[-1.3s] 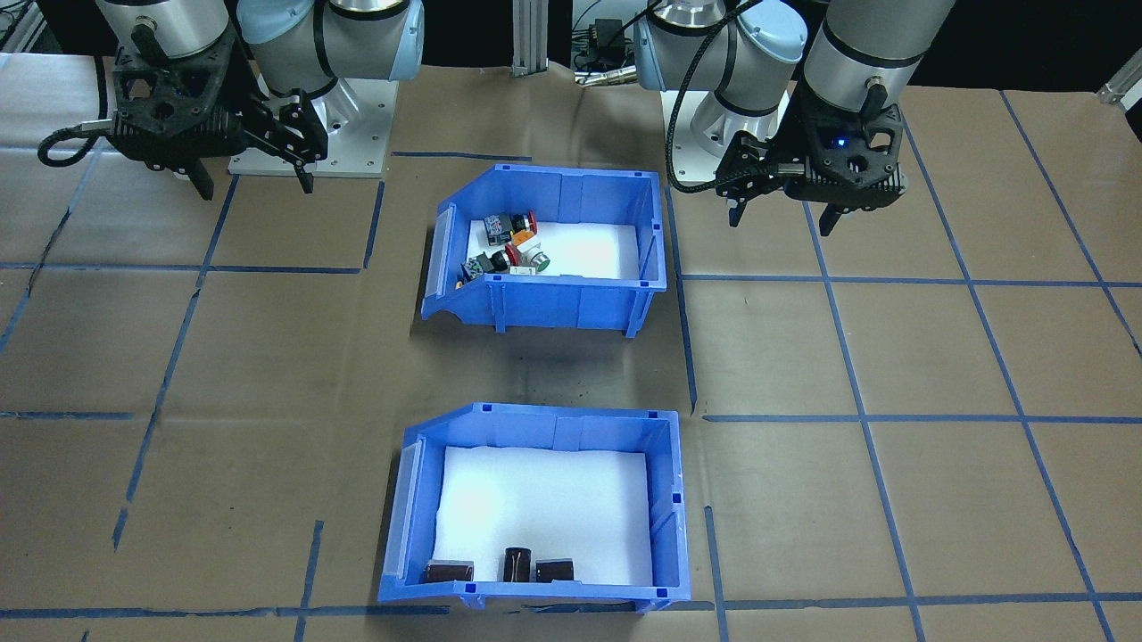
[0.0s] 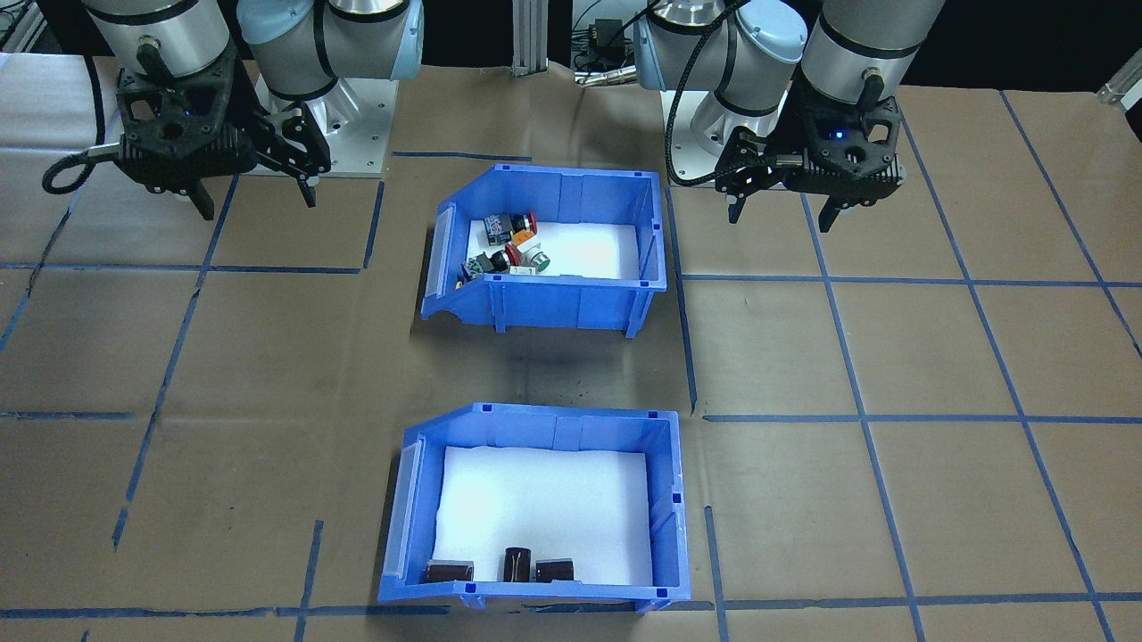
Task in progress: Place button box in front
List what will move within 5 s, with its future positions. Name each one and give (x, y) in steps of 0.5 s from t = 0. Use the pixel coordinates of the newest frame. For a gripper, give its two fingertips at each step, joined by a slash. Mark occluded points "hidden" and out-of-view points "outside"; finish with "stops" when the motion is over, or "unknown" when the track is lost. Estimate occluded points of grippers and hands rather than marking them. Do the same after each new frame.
blue bin with black cylinders: (537, 506) (537, 506) (537, 506) (537, 506) (537, 506) (538, 505) (539, 501) (539, 498) (496, 508) (360, 500) (217, 491)
left gripper: (209, 219)/(312, 205) (301, 290)/(377, 277) (394, 360)/(443, 348) (487, 431)/(508, 420) (539, 446)/(549, 432) (575, 453)/(578, 438) (576, 448)/(578, 435) (575, 442)/(577, 432) (540, 446)/(541, 435) (387, 434)/(391, 423) (225, 421)/(231, 410)
right gripper: (733, 221)/(823, 232) (715, 209)/(782, 212) (697, 198)/(742, 192) (679, 186)/(702, 172) (643, 179)/(656, 168) (612, 177)/(619, 168) (598, 185)/(603, 175) (585, 193)/(589, 182) stops

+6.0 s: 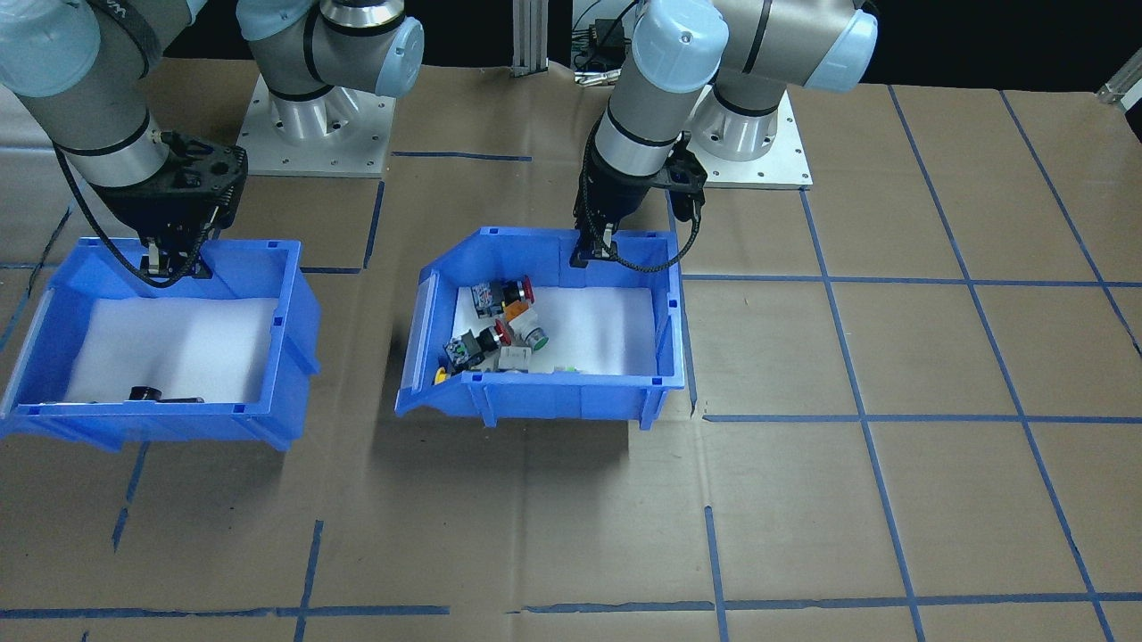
blue bin with push buttons: (546, 326) (538, 407) (530, 488) (518, 511) (505, 517) (498, 520) (505, 516) stops
blue bin with black cylinders: (168, 342) (169, 338) (169, 333) (170, 330) (171, 328) (180, 318) (212, 287) (250, 264) (298, 260) (347, 255) (392, 253)
left gripper: (161, 280)/(168, 273) (163, 274)/(170, 267) (165, 269)/(173, 262) (169, 266)/(175, 259) (172, 264)/(178, 257) (183, 254)/(189, 247) (216, 223)/(221, 215) (256, 201)/(261, 194) (314, 200)/(317, 192) (373, 199)/(374, 190) (424, 200)/(424, 191)
right gripper: (578, 266)/(583, 257) (561, 339)/(567, 329) (544, 412)/(551, 401) (545, 437)/(552, 427) (551, 449)/(558, 439) (563, 459)/(570, 448) (591, 461)/(597, 448) (623, 443)/(638, 429) (664, 385)/(707, 373) (705, 327)/(777, 316) (735, 278)/(828, 269)

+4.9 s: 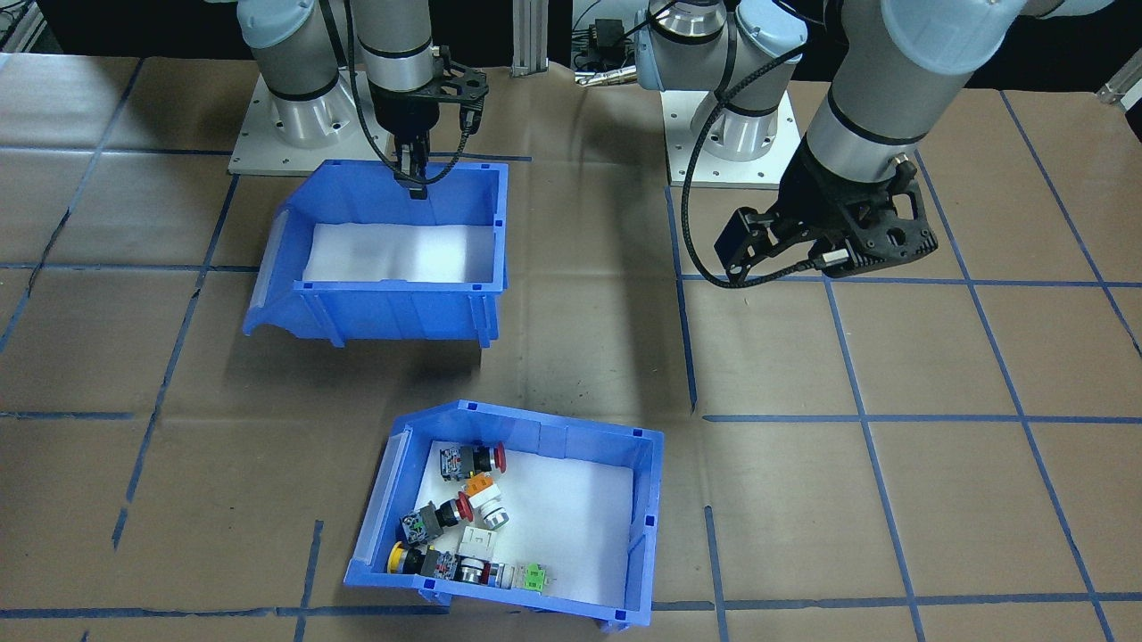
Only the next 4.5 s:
blue bin with black cylinders: (384, 251) (417, 259) (451, 266) (468, 271) stops
left gripper: (416, 198)/(416, 189) (446, 205)/(446, 196) (477, 212)/(477, 203) (493, 215)/(493, 205) (495, 213)/(495, 202) (469, 214)/(479, 203) (369, 222)/(413, 213) (269, 229)/(348, 224) (191, 234)/(297, 232) (198, 228)/(301, 232)
right gripper: (735, 284)/(828, 275) (736, 261)/(828, 255) (737, 238)/(828, 235) (732, 224)/(824, 224) (723, 219)/(816, 223) (715, 215)/(810, 222) (714, 211)/(809, 217) (713, 207)/(809, 212) stops

